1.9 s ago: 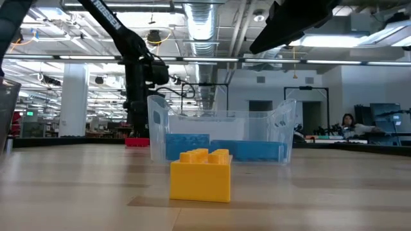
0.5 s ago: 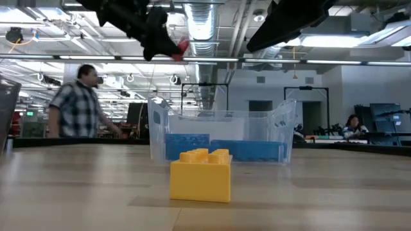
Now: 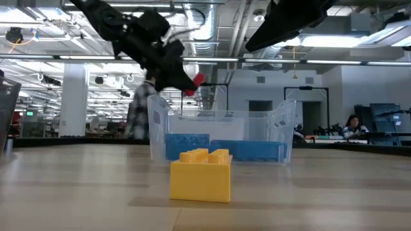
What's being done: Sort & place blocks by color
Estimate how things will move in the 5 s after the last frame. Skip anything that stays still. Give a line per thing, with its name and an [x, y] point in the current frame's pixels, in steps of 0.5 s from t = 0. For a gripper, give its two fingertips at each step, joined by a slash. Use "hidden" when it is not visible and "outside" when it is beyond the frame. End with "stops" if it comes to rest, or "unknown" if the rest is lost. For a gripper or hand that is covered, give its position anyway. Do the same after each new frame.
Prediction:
yellow block: [201, 176] [201, 176] [201, 176] [197, 174] [192, 173] [188, 171] [188, 171] [188, 171] [178, 158] [154, 125] hidden
robot's left gripper: [192, 91]/[194, 89] [193, 98]/[201, 88] outside outside outside outside outside outside outside outside outside
robot's right gripper: [251, 45]/[249, 49] [253, 47]/[250, 51] [262, 34]/[251, 35] [232, 45]/[199, 38] [269, 154]/[198, 131] [254, 196]/[201, 173] [254, 192]/[213, 177] [247, 190]/[196, 171] [228, 183]/[190, 169] [190, 150]/[184, 148] [166, 59]/[164, 65]

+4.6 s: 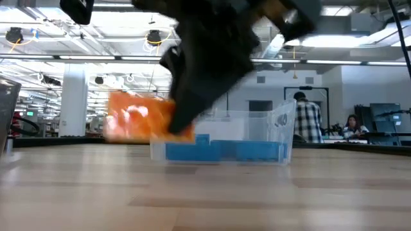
robot's right gripper: [181, 135]/[176, 134] [165, 39]/[163, 46] outside outside outside outside/[209, 22] outside/[220, 6] outside/[221, 9] outside outside [305, 9]/[301, 15]

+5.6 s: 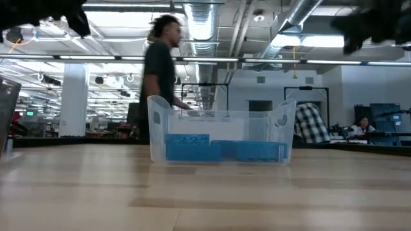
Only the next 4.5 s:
robot's left gripper: outside [100, 17]/[100, 17] [98, 25]/[98, 25] [95, 35]/[95, 35] [96, 50]/[96, 50] [102, 56]/[102, 56] stops
robot's right gripper: [335, 15]/[332, 18] [324, 58]/[322, 60] [319, 62]/[319, 62] stops

